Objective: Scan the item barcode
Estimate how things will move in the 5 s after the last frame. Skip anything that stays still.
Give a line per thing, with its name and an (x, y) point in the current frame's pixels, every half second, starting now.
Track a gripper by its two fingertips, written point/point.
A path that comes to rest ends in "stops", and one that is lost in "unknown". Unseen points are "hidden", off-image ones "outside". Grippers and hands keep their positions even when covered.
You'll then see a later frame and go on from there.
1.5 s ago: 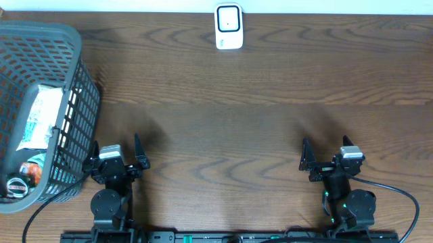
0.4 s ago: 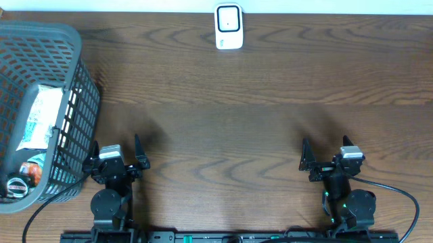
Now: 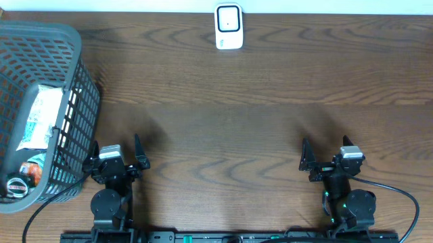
left gripper: (95, 141)/(136, 134) (91, 124)/(140, 119) (86, 108)/(144, 105) (74, 83)/(142, 85) (34, 38)/(107, 46) (0, 50)/(51, 49) (0, 82)/(37, 82) (6, 102)/(41, 100) (15, 109)/(49, 106) (22, 114)/(51, 110) (37, 119)/(50, 117)

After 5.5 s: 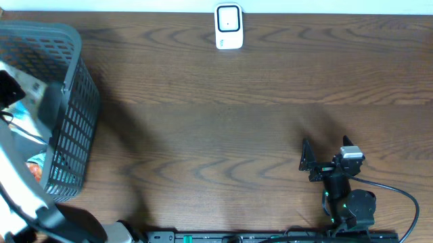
white snack bag: (20, 101) (37, 117) (36, 118) (36, 118) (35, 118) (24, 109) (14, 81) (71, 71) (184, 95) (243, 111) (252, 115)
left gripper: (8, 99)/(22, 95) (0, 106)/(22, 100) (13, 121)/(47, 112) (18, 125)/(50, 116) (25, 129)/(51, 120) (25, 124)/(37, 119) (10, 106)/(21, 103) (54, 93)/(62, 94) (169, 97)/(173, 102) (234, 99)/(236, 107) (201, 67)/(216, 76)

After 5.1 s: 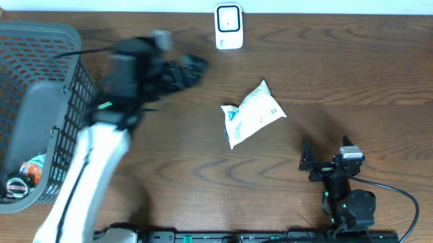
teal wipes packet: (42, 164) (42, 164) (42, 164) (42, 164) (42, 164) hidden hidden hidden (28, 131) (70, 106) (168, 113)
left gripper: (186, 57)/(206, 65) (20, 62)/(47, 64) (3, 98)/(38, 101) (20, 135)/(46, 129) (29, 154)/(50, 147) (32, 160)/(49, 154) (36, 162)/(46, 159) (29, 155)/(37, 153) (14, 126)/(24, 125) (55, 99)/(65, 101) (165, 101)/(173, 104)

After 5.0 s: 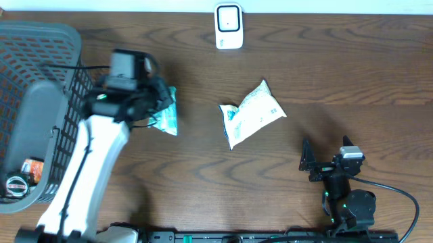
teal wipes packet: (166, 111) (187, 125) (189, 128) stops
small teal tissue pack: hidden hidden hidden hidden hidden hidden hidden hidden hidden (34, 153) (46, 122)
left gripper: (162, 100)/(170, 103) (184, 113)/(199, 111) (145, 89)/(180, 88) (54, 54)/(98, 60) (3, 91)/(35, 87) (16, 115)/(49, 110) (28, 141)/(51, 133) (28, 161)/(49, 154) (33, 168)/(46, 163) (25, 151)/(38, 147) (32, 121)/(49, 120)

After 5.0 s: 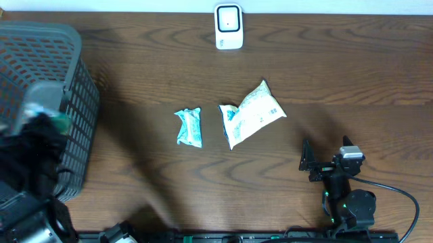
small teal tissue pack: (47, 119) (138, 116) (190, 117) (209, 122) stops
left gripper: (32, 119)/(50, 118) (126, 112)/(139, 118) (185, 114)/(196, 117) (200, 120)/(217, 119) (106, 83)/(145, 92) (26, 62)/(79, 76) (4, 100)/(43, 99) (15, 124)/(43, 119) (24, 141)/(49, 134) (25, 151)/(47, 144) (25, 160)/(43, 153)

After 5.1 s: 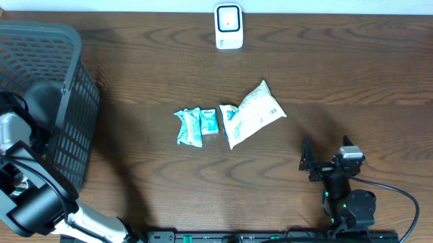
small orange tissue pack: hidden hidden hidden (53, 99) hidden hidden (215, 147) stops
left gripper: (26, 162)/(42, 155) (18, 140)/(33, 133) (9, 117)/(24, 111) (64, 106)/(83, 105) (161, 118)/(178, 124) (203, 130)/(221, 134) (158, 108)/(189, 114) (0, 63)/(51, 64) (2, 121)/(27, 117) (11, 153)/(39, 146) (14, 170)/(39, 162)

